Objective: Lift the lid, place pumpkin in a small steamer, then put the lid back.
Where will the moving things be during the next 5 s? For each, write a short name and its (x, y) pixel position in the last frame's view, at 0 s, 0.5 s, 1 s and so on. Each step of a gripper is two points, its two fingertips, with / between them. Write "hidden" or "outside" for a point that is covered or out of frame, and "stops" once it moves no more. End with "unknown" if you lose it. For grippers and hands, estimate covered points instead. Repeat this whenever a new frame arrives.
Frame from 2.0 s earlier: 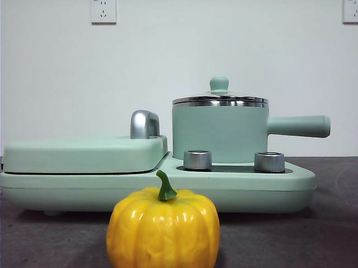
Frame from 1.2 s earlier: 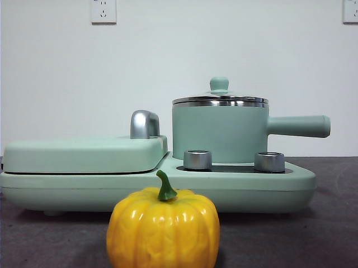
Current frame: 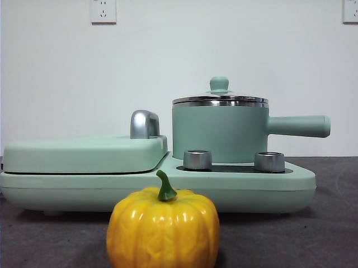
glass lid with green knob: (220, 94) (220, 94) (220, 94) (220, 94) (220, 94) (220, 94) (220, 94) (212, 74) (160, 47) (87, 40) (23, 35)
left gripper: outside (36, 23)/(39, 19) (54, 16)/(69, 9) (126, 24)/(142, 16) (192, 56)/(211, 49) (210, 80)/(230, 73) (217, 87)/(232, 83) (211, 63)/(223, 59) (163, 33)/(174, 29) (95, 25)/(106, 23) (35, 21)/(46, 19)
right gripper: outside (335, 15)/(338, 18) (326, 17)/(340, 18) (324, 16)/(340, 18) (323, 16)/(340, 18) (323, 16)/(340, 18) (323, 16)/(340, 18) (323, 16)/(340, 18) (312, 13)/(326, 17) (262, 38)/(271, 48) (212, 97)/(219, 104)

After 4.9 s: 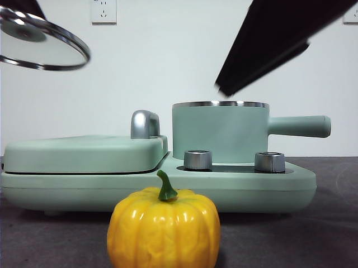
glass lid with green knob: (25, 37) (8, 22) (5, 22) stops
yellow toy pumpkin: (163, 230) (163, 230) (166, 226) (242, 142) (274, 60) (247, 43) (213, 94) hidden hidden hidden hidden
right gripper: (218, 86)/(224, 94) (176, 176)/(185, 174) (166, 256)/(185, 226) (239, 147)/(270, 124) (260, 53)/(310, 48) (229, 37)/(276, 40) (197, 91)/(234, 92) (194, 135)/(230, 135) (195, 143)/(233, 142) (197, 67)/(232, 74) (234, 26)/(269, 36)

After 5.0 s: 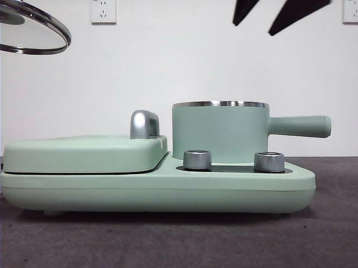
glass lid with green knob: (6, 25) (10, 29) (75, 47) (144, 64) (189, 75) (210, 85) (219, 89) (221, 90) (221, 94) stops
left gripper: outside (16, 11)/(27, 8) (83, 31)/(94, 27) (146, 50)/(159, 45) (187, 64)/(201, 58) (209, 74)/(222, 70) (218, 78)/(231, 75) (220, 81)/(233, 77) (220, 86)/(233, 82) (220, 89)/(233, 85) (219, 89)/(232, 85)
right gripper: (235, 25)/(271, 35) (290, 56)/(330, 65) outside outside outside outside outside outside outside outside outside

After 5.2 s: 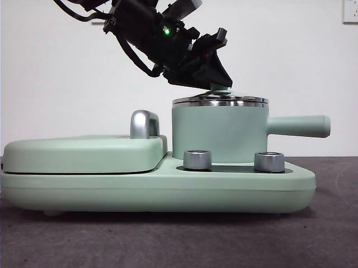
left gripper: (219, 89)/(232, 85) (222, 88)/(235, 84) (220, 89)/(234, 85) (220, 89)/(233, 85) (213, 90)/(238, 85) (193, 78)/(213, 73) (152, 56)/(174, 46) (105, 44)/(129, 29) (56, 44)/(84, 29) (9, 50)/(39, 36) (32, 32)/(37, 27)
right gripper: outside outside outside outside outside outside outside (315, 28)/(338, 47) (263, 43)/(298, 63) (239, 42)/(274, 62) (256, 51)/(261, 55)

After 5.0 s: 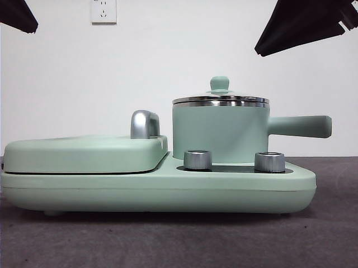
right gripper: (256, 51)/(261, 55) (256, 51)/(261, 55) (256, 51)/(261, 55) (256, 51)/(261, 55) (256, 50)/(261, 55) (256, 50)/(261, 54) (278, 37)/(283, 42) (301, 25)/(305, 30) outside outside outside

